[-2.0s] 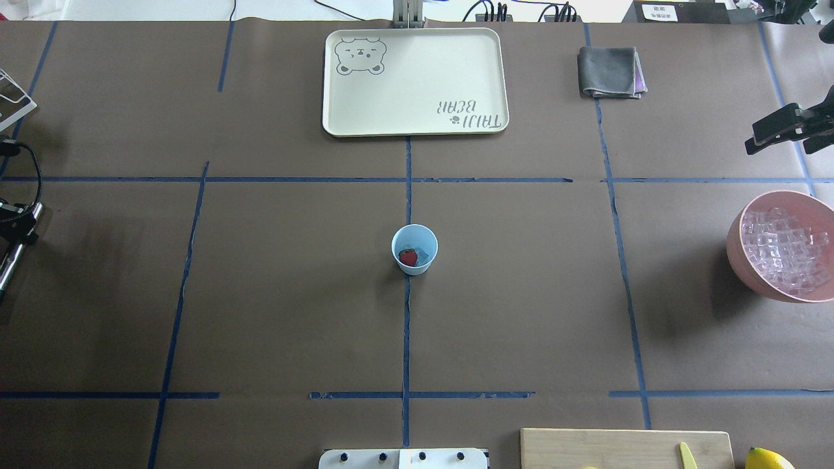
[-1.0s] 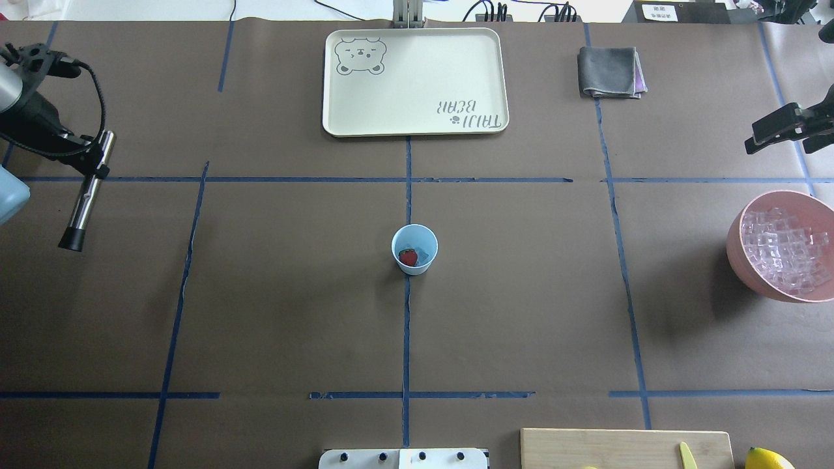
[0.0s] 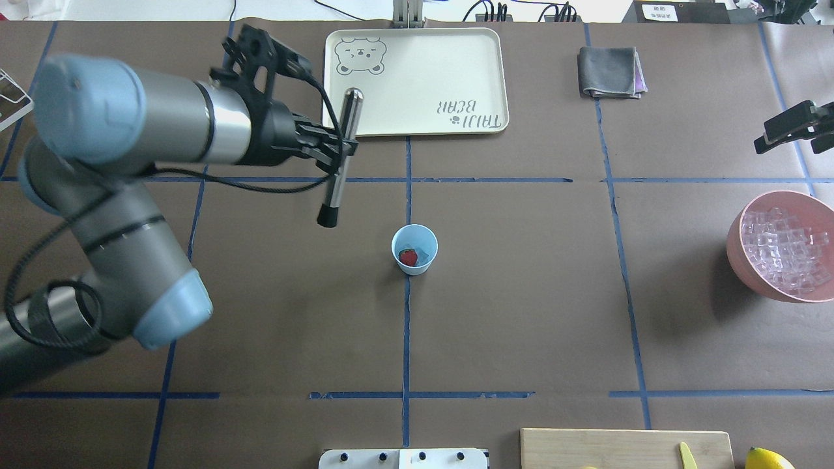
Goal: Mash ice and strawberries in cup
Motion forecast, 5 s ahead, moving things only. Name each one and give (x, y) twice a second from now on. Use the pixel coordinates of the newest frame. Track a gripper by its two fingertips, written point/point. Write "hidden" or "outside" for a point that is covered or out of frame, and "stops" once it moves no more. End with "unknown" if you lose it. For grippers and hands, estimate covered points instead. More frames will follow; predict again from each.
steel muddler with black tip: (340, 158) (374, 172) (408, 186) (428, 203) (430, 216) (430, 216) (430, 216) (419, 200) (380, 139) (269, 127) (117, 163)
robot's left gripper: (338, 140)/(351, 149) (405, 146)/(420, 156) (419, 158)/(434, 169) (426, 181)/(441, 192) (427, 202)/(442, 213) (423, 208)/(437, 219) (423, 210)/(437, 221) (428, 180)/(444, 193) (390, 112)/(408, 124) (278, 93)/(293, 102) (106, 143)/(122, 148)
robot's right gripper: (758, 149)/(810, 148) (761, 147)/(814, 147) (762, 147)/(815, 147) (764, 149)/(816, 149) (765, 150)/(818, 150) (767, 149)/(820, 150) (770, 152)/(823, 152) (772, 154)/(825, 154) (772, 156)/(825, 156) (774, 159)/(828, 159) (780, 161)/(833, 162)

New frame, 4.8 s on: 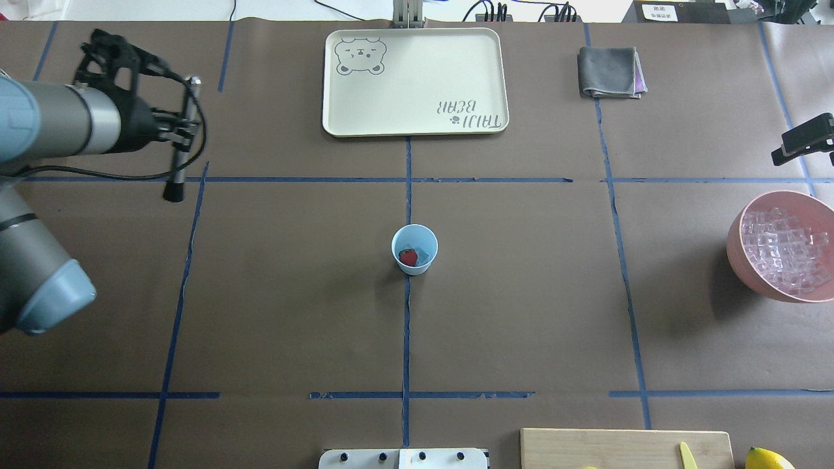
steel muddler with black tip: (182, 139) (43, 189) hidden hidden hidden hidden (8, 278) (11, 271) stops
robot's left gripper: (186, 119)/(201, 127) (37, 172)/(53, 175) outside/(2, 229) outside/(1, 243) outside/(8, 245) (7, 255)/(24, 256) (11, 256)/(30, 258) outside/(40, 238) outside outside outside
robot's right gripper: (776, 160)/(829, 161) (784, 164)/outside (788, 167)/outside (787, 167)/outside (787, 168)/outside (788, 169)/outside (788, 169)/outside (794, 166)/outside outside outside outside

